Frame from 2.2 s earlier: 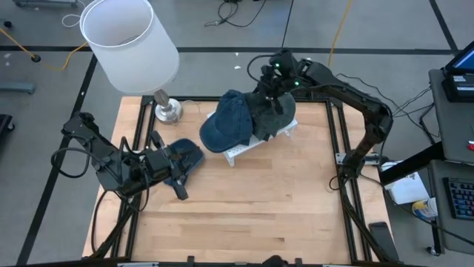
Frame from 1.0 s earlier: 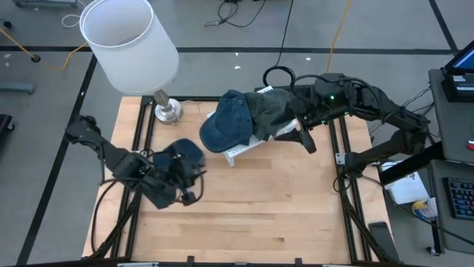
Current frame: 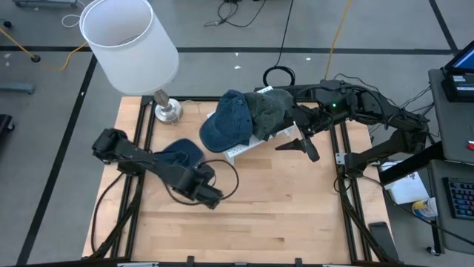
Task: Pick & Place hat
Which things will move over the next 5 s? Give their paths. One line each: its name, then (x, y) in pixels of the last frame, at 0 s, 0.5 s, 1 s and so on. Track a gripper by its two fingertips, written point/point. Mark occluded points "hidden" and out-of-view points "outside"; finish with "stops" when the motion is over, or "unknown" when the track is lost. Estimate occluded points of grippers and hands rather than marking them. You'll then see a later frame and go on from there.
blue baseball cap: (178, 162) (178, 162) (178, 162) (180, 168) (183, 176) (206, 199) (216, 181) (219, 156) (220, 133) (219, 113) (241, 95)
robot's left gripper: (199, 184)/(204, 189) (190, 171)/(195, 176) (183, 169)/(188, 174) (181, 170)/(185, 174) (182, 180)/(182, 180) (198, 205)/(198, 206) (217, 199)/(217, 199) (208, 179)/(208, 179) (208, 166)/(208, 167) (211, 148)/(211, 148) (226, 128)/(226, 128)
robot's right gripper: (276, 150)/(270, 135) (275, 150)/(270, 135) (275, 149)/(269, 134) (272, 144)/(266, 129) (271, 143)/(266, 129) (271, 143)/(266, 129) (281, 137)/(277, 124) (297, 131)/(293, 119) (299, 129)/(289, 115) (301, 122)/(287, 109) (284, 116)/(270, 103)

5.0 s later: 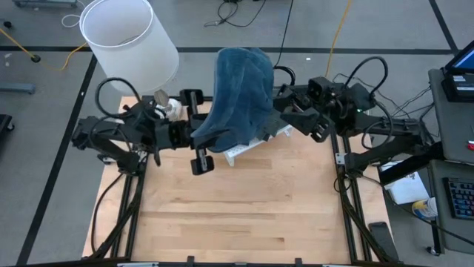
blue baseball cap: (241, 95) (247, 88) (257, 84) (256, 88) (259, 114) (257, 125) (241, 112) (228, 103) (224, 110) (224, 117) (226, 120)
robot's left gripper: (226, 128)/(226, 128) (232, 118)/(232, 118) (235, 109)/(235, 110) (241, 103)/(242, 110) (249, 148)/(249, 153) (236, 190)/(235, 194) (232, 199)/(231, 203) (228, 202)/(226, 207) (222, 200)/(220, 205) (220, 201)/(218, 206) (218, 202)/(216, 207)
robot's right gripper: (284, 116)/(270, 103) (282, 113)/(266, 101) (295, 114)/(289, 110) (305, 102)/(305, 101) (292, 110)/(292, 110) (281, 122)/(281, 122) (251, 104)/(251, 104) (235, 96)/(235, 96) (224, 100)/(224, 100) (218, 114)/(218, 114) (223, 109)/(223, 109)

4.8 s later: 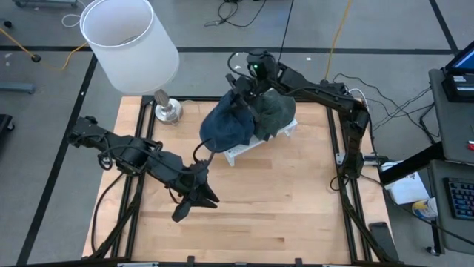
robot's left gripper: (218, 202)/(217, 207) (217, 204)/(215, 209) (217, 204)/(215, 208) (217, 203)/(216, 208) (217, 204)/(215, 208) (219, 198)/(218, 203) (226, 178)/(226, 184) (230, 182)/(229, 188) (207, 172)/(206, 177) (195, 173)/(194, 177) (189, 169)/(188, 174)
robot's right gripper: (222, 112)/(222, 112) (226, 110)/(226, 109) (234, 108)/(234, 108) (238, 114)/(237, 114) (243, 112)/(241, 102) (255, 102)/(256, 90) (264, 140)/(263, 129) (279, 172)/(274, 161) (287, 175)/(283, 165) (295, 177)/(291, 167) (296, 175)/(293, 165)

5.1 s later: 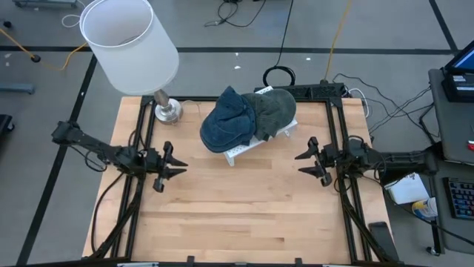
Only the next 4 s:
robot's right gripper: (297, 173)/(293, 163) (297, 162)/(295, 152) (296, 156)/(295, 148) stops

